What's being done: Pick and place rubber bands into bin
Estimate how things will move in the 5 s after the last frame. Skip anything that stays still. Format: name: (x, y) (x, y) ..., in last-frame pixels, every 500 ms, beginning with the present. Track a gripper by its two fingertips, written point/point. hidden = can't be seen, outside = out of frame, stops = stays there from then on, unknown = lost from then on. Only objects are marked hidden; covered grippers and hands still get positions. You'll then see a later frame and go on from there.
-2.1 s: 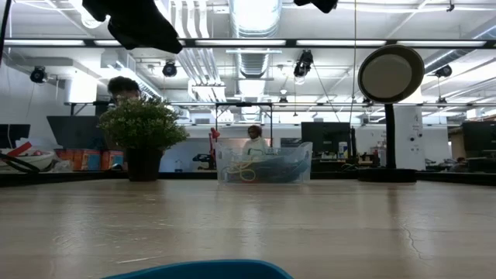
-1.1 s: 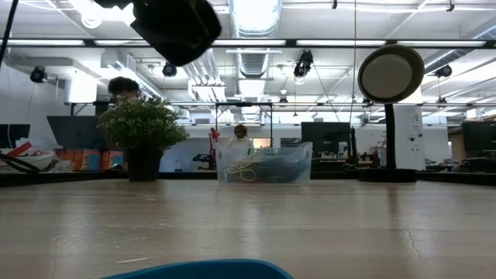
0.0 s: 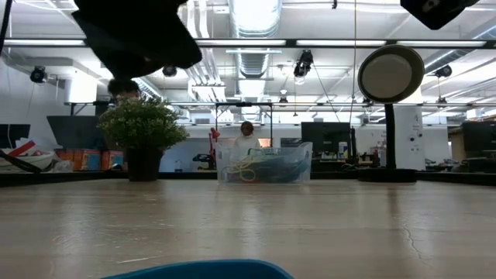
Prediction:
blue rubber band: (200, 274) (200, 274) (200, 274) (200, 274) (200, 274) (200, 274) (200, 274) (200, 274) (200, 274) (185, 272) (171, 270)
robot's left gripper: (193, 56)/(181, 9) (179, 103)/(162, 63) (226, 160)/(223, 130) (191, 221)/(175, 225) (217, 203)/(207, 196) (219, 202)/(210, 195) (214, 210)/(204, 206) (222, 206)/(214, 200) (216, 229)/(204, 234) outside outside
robot's right gripper: (456, 0)/(445, 9) (460, 21)/(450, 29) (467, 31)/(456, 38) (468, 30)/(457, 38) (468, 34)/(457, 42) (468, 35)/(457, 43) (468, 35)/(457, 43) (468, 35)/(457, 43) (467, 33)/(457, 41) stops

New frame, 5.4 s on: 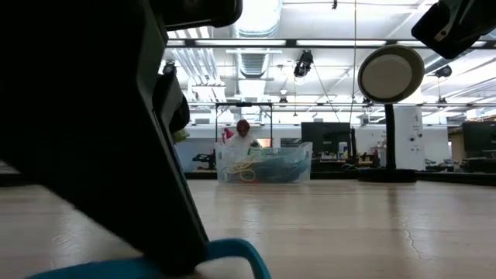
blue rubber band: (159, 268) (250, 164) (256, 23) (261, 42) (256, 83) (254, 115) (258, 135) (261, 154) stops
robot's left gripper: (201, 262)/(201, 262) (259, 119)/(259, 119) (260, 15)/(260, 15) (270, 19)/(270, 19) (253, 70)/(253, 70) (252, 112)/(252, 112) (253, 119)/(256, 119) (266, 88)/(271, 82) outside outside outside
robot's right gripper: (466, 29)/(456, 37) (461, 21)/(451, 30) (457, 11)/(447, 21) (447, 10)/(438, 20) (419, 26)/(414, 33) (415, 53)/(410, 59) (414, 53)/(408, 59) outside outside outside (356, 13)/(354, 17)

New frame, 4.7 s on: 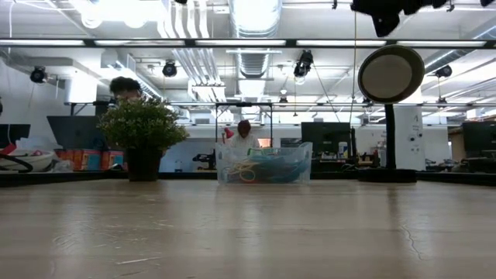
robot's left gripper: outside (188, 2)/outside (156, 8)/outside (134, 12)/(127, 3) (121, 18)/(112, 8) (114, 22)/(103, 13) (113, 24)/(101, 15) (114, 27)/(103, 18) (117, 34)/(106, 25) (118, 37)/(107, 28) (118, 38)/(107, 29)
robot's right gripper: outside/(349, 3) (361, 15)/(359, 18) (387, 7)/(384, 11) (399, 9)/(396, 13) (400, 18)/(397, 22) (397, 21)/(394, 26) stops

